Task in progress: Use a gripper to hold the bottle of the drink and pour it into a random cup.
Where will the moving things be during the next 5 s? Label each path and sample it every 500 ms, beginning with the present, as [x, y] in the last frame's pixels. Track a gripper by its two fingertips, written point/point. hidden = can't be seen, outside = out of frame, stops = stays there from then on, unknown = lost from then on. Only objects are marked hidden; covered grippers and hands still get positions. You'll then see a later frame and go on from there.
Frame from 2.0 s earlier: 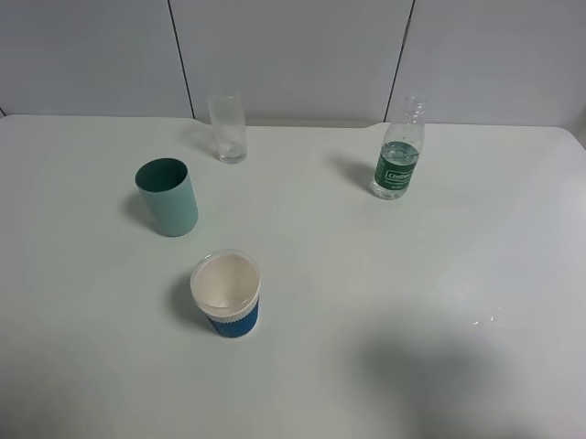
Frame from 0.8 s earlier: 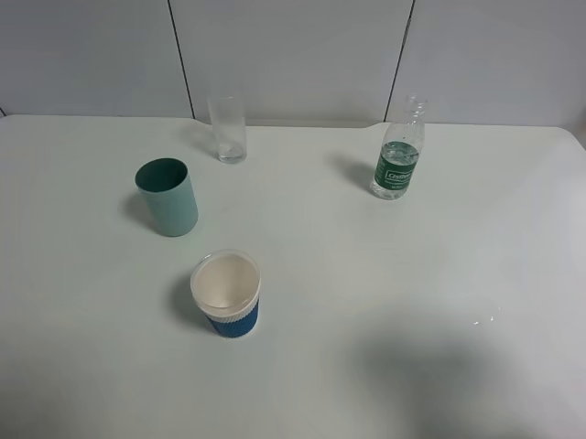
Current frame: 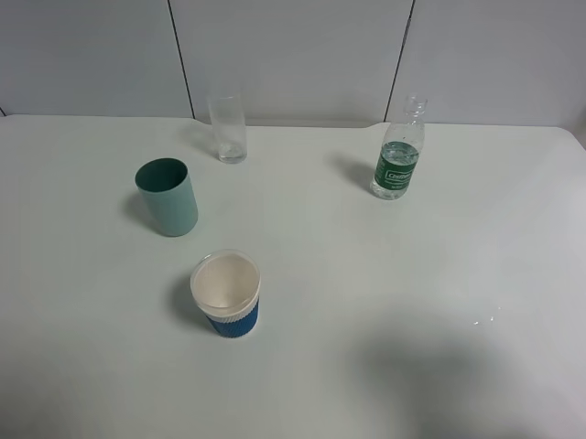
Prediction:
black robot gripper: outside outside outside outside [539, 160]/[544, 144] [506, 184]/[509, 171] [479, 203]/[481, 192] [454, 211]/[454, 200] [427, 215]/[427, 205] [414, 207]/[415, 198] [408, 192]/[413, 184]

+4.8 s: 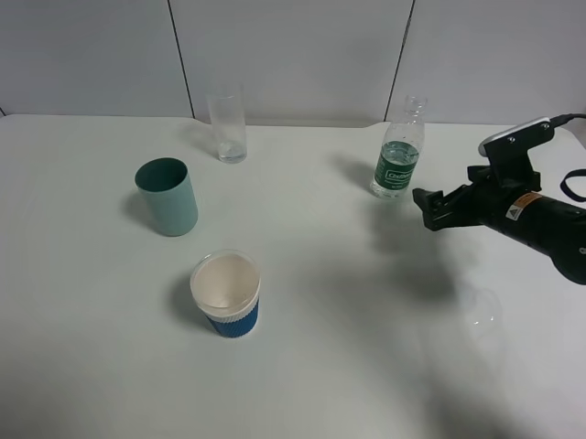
clear plastic bottle with green label: [400, 153] [400, 153] [400, 153] [400, 152] [400, 151] [400, 150] [399, 148] [403, 129] [404, 109] [384, 111] [340, 86]
black robot gripper: [414, 198]/[416, 189] [401, 185]/[410, 179] [388, 177]/[423, 151] [377, 166]/[413, 139] [376, 164]/[409, 140] [376, 165]/[408, 143] [376, 165]/[407, 146] [378, 149]/[410, 131] [379, 133]/[411, 114] [360, 137]/[392, 116] [318, 113]/[349, 91]

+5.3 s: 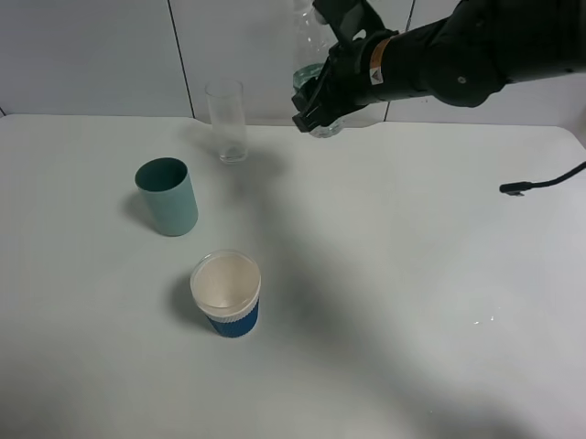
clear plastic bottle with green label: [315, 72] [268, 92] [237, 91] [229, 97] [217, 104] [210, 107] [208, 109] [207, 112] [206, 118] stops
black robot gripper: [294, 100]/[325, 78] [255, 113]/[282, 86] [225, 110]/[252, 85] [219, 118]/[244, 90] [207, 126]/[231, 95] [201, 130]/[224, 96] [201, 131]/[223, 97] [200, 135]/[221, 98] [201, 141]/[219, 102] [207, 142]/[218, 101] [211, 143]/[217, 101]

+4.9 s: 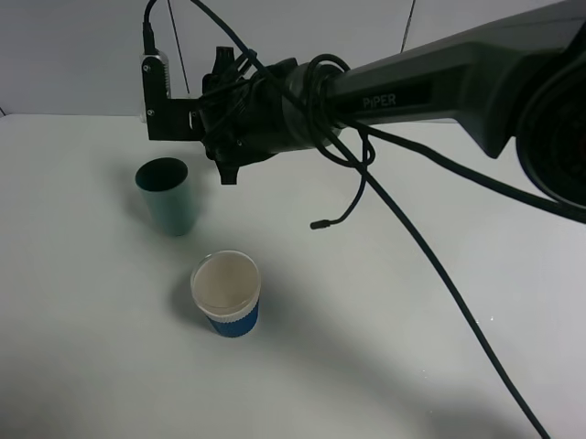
clear plastic bottle with green label: [207, 121] [207, 122] [205, 123] [210, 122] [216, 126] [217, 124] [217, 123] [217, 122] [217, 121] [218, 118] [218, 115]
black robot gripper: [211, 143]/[218, 101] [214, 143]/[215, 101] [215, 143]/[212, 101] [221, 142]/[215, 100] [228, 144]/[219, 103] [231, 141]/[217, 100] [232, 139]/[216, 99] [233, 136]/[215, 98] [234, 135]/[215, 97] [236, 133]/[215, 94] [237, 130]/[215, 91]

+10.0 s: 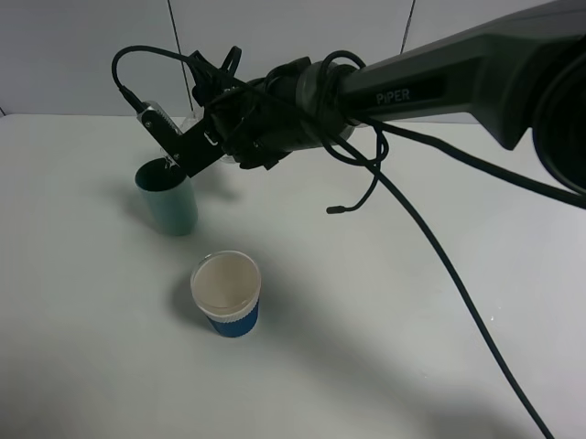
clear plastic bottle with green label: [218, 112] [217, 107] [215, 103] [214, 102] [214, 102] [213, 102] stops
black robot gripper: [240, 124]/[213, 90] [239, 120]/[211, 85] [237, 116]/[210, 81] [236, 114]/[209, 80] [236, 114]/[209, 80] [236, 114]/[207, 80] [235, 113]/[206, 80] [235, 112]/[205, 80] [234, 111]/[202, 80] stops

